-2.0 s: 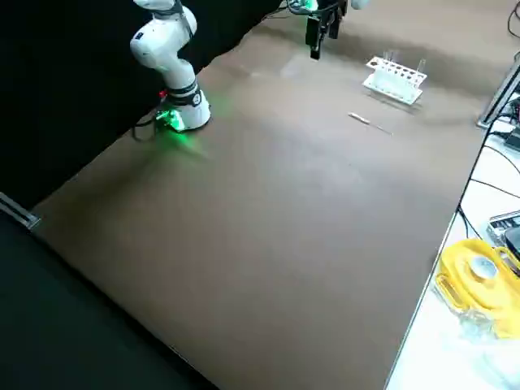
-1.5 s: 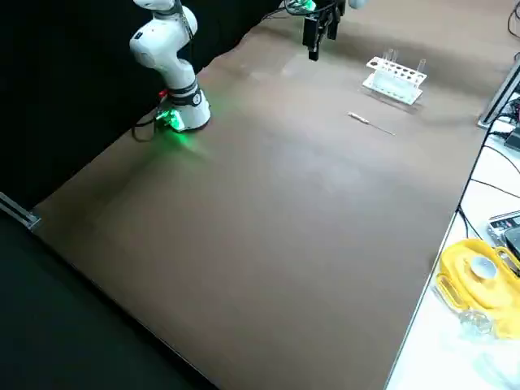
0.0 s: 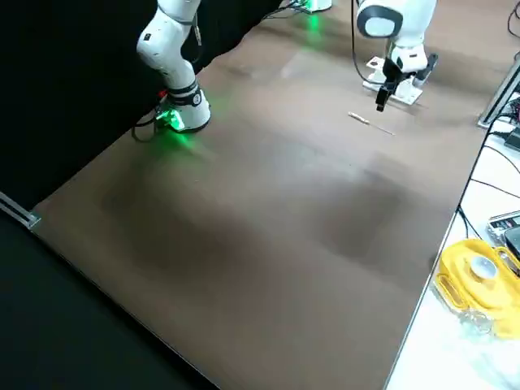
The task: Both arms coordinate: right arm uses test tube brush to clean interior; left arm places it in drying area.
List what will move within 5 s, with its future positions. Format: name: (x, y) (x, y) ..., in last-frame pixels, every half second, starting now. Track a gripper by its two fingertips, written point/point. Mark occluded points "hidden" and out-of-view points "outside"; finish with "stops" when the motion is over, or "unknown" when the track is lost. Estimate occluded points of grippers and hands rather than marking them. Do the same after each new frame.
thin test tube brush with white bristles: (370, 124) (370, 124) (370, 124) (370, 123) (370, 123) (370, 123) (374, 115) (378, 103) (383, 92) (384, 87) (388, 74)
robot's right gripper: (381, 110)/(391, 94) (375, 125)/(384, 112) (372, 130)/(380, 119) (373, 129)/(380, 120) (376, 127)/(377, 125) (378, 126)/(378, 125) (374, 115)/(374, 114) (380, 103)/(380, 103) (390, 87)/(390, 86) (391, 75)/(391, 74) (396, 58)/(395, 58)

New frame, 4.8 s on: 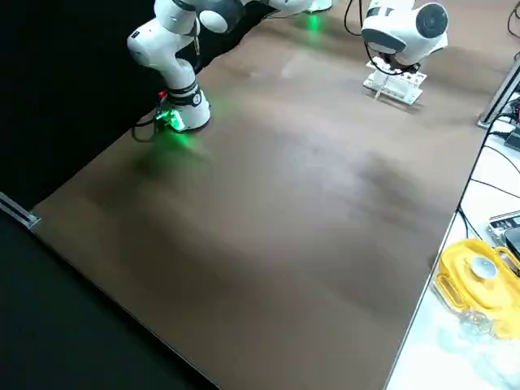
thin test tube brush with white bristles: (384, 84) (394, 59) hidden hidden hidden hidden hidden hidden hidden hidden hidden
robot's right gripper: (393, 67)/(392, 67) (403, 40)/(402, 40) (418, 16)/(417, 16) (431, 12)/(430, 12) (432, 15)/(431, 15) (432, 21)/(431, 21) (432, 23)/(432, 23) (433, 24)/(432, 24) (432, 28)/(432, 27) (431, 30)/(430, 30) (428, 34)/(427, 34)

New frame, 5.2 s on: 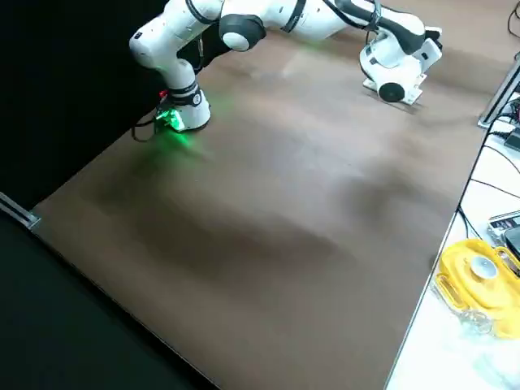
thin test tube brush with white bristles: hidden hidden hidden hidden hidden hidden hidden hidden (388, 108) (384, 115) (381, 123)
robot's left gripper: outside outside outside outside outside outside outside (426, 4)/(448, 13) (419, 29)/(443, 35) (414, 48)/(438, 54) (406, 65)/(429, 71)
robot's right gripper: (426, 37)/(425, 37) (423, 41)/(422, 41) (426, 40)/(425, 40) (430, 31)/(429, 31) (431, 22)/(430, 22) (434, 32)/(434, 31) (418, 68)/(417, 68) (408, 86)/(407, 85) (395, 106)/(395, 106) (391, 120)/(391, 119) (386, 126)/(386, 126)

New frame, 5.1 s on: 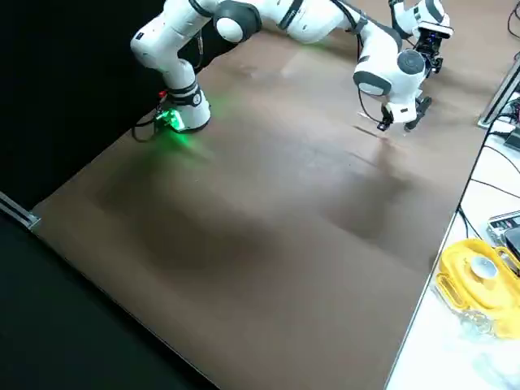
clear glass test tube: hidden hidden hidden hidden (419, 73) (424, 68) (428, 64) (428, 57) (425, 48) (422, 39) (422, 32)
robot's left gripper: (406, 65)/(428, 72) (405, 70)/(425, 75) (407, 73)/(422, 76) (410, 73)/(421, 76) (415, 74)/(421, 75) (418, 71)/(424, 73) (430, 56)/(436, 57) (426, 51)/(432, 54) (428, 43)/(432, 47) (425, 38)/(425, 44) (424, 28)/(421, 32)
robot's right gripper: (386, 127)/(386, 126) (383, 132)/(388, 123) (379, 126)/(392, 107) (382, 102)/(393, 83) (360, 63)/(372, 45) (338, 38)/(352, 19) (327, 43)/(341, 24) (324, 47)/(339, 28) (322, 52)/(339, 33) stops

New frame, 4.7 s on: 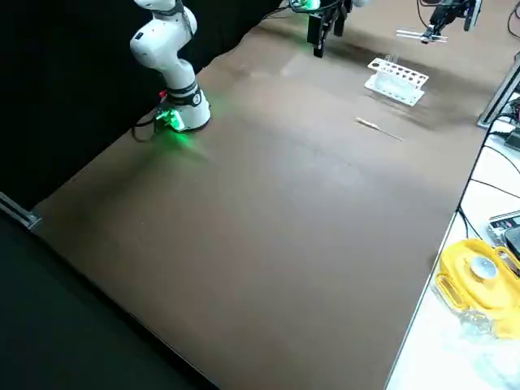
clear glass test tube: (421, 37) (422, 30) (423, 24) (424, 24) (425, 37) (427, 46) (429, 48) (431, 49) (431, 52) (429, 55) (428, 58)
robot's left gripper: (427, 34)/(426, 39) (423, 25)/(419, 28) (425, 22)/(419, 21) (426, 35)/(420, 34) (429, 43)/(423, 41) (427, 53)/(421, 52) (428, 57)/(422, 56) (433, 57)/(427, 56) (433, 58)/(427, 57) (431, 61)/(425, 60) (430, 63)/(424, 62)

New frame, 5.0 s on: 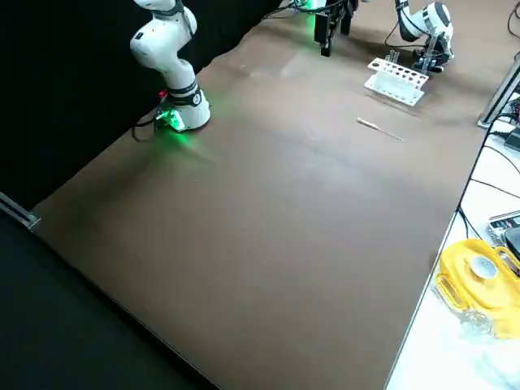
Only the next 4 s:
clear glass test tube: (428, 58) (427, 62) (425, 67) (424, 71) stops
robot's left gripper: (430, 63)/(424, 62) (430, 63)/(423, 62) (438, 63)/(417, 60) (458, 36)/(432, 33) (461, 2)/(438, 3) outside outside outside outside

